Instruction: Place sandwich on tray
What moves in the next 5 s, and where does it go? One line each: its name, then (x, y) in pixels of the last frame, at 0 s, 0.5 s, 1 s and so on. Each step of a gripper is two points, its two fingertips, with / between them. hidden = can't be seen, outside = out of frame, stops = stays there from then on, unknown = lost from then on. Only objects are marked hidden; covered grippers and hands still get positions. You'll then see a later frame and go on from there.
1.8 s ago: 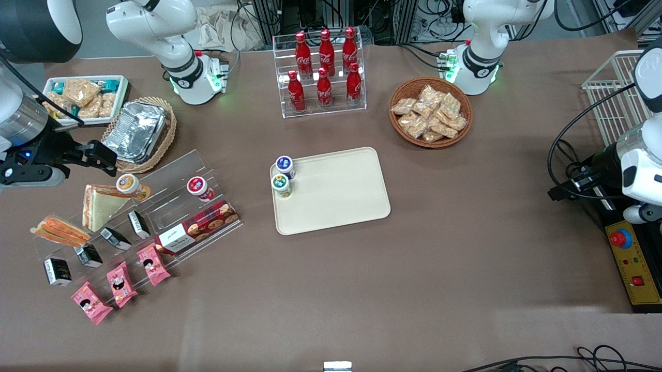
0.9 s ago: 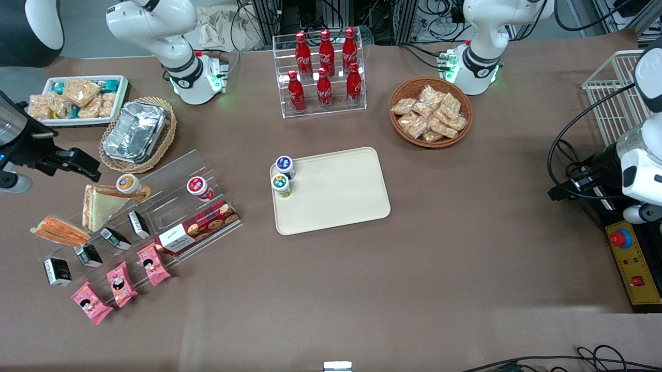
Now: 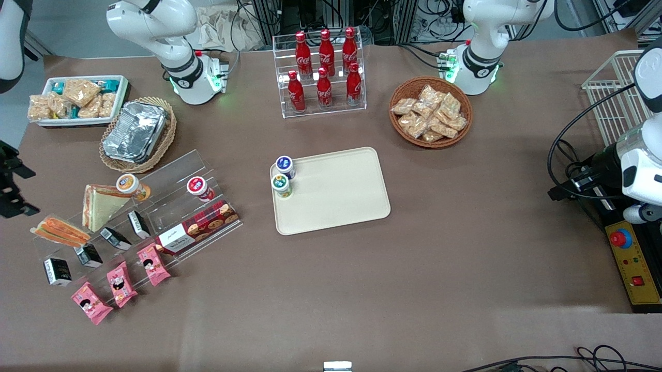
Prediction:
wrapped sandwich with orange filling: (61, 231) (61, 231) (61, 231) (61, 231) (61, 231) (61, 231) (61, 231) (63, 234) (66, 239) (55, 241) (42, 237)
gripper: (32, 178)/(35, 212) (14, 190)/outside (18, 198)/outside (31, 198)/(6, 228) (34, 205)/(9, 235) (45, 211)/(21, 240) (55, 216)/(30, 244) (69, 224)/(49, 246) (71, 233)/(61, 245) (62, 236)/(55, 245) (46, 232)/(40, 240)

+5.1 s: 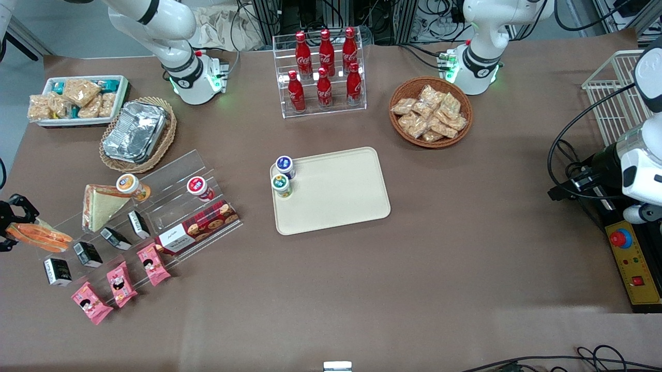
wrapped sandwich with orange filling: (39, 236) (78, 238) (154, 225) (231, 212) (278, 212) (307, 212) (323, 206) stops
gripper: (45, 233)/(38, 241) (80, 235)/(75, 244) (143, 228)/(140, 238) (228, 211)/(228, 220) (287, 212)/(286, 220) (316, 209)/(317, 217) (332, 204)/(333, 211) (334, 202)/(335, 207) (335, 201)/(336, 207) (333, 198)/(336, 213) (331, 195)/(337, 217)

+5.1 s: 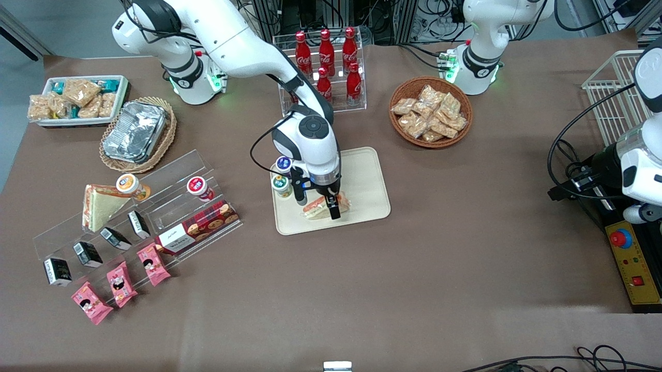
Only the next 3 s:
gripper: (331, 196)/(337, 218) (326, 193)/(332, 217) (319, 170)/(329, 195) (280, 155)/(299, 179) (220, 154)/(251, 171) (158, 171)/(195, 178) (79, 191)/(118, 195)

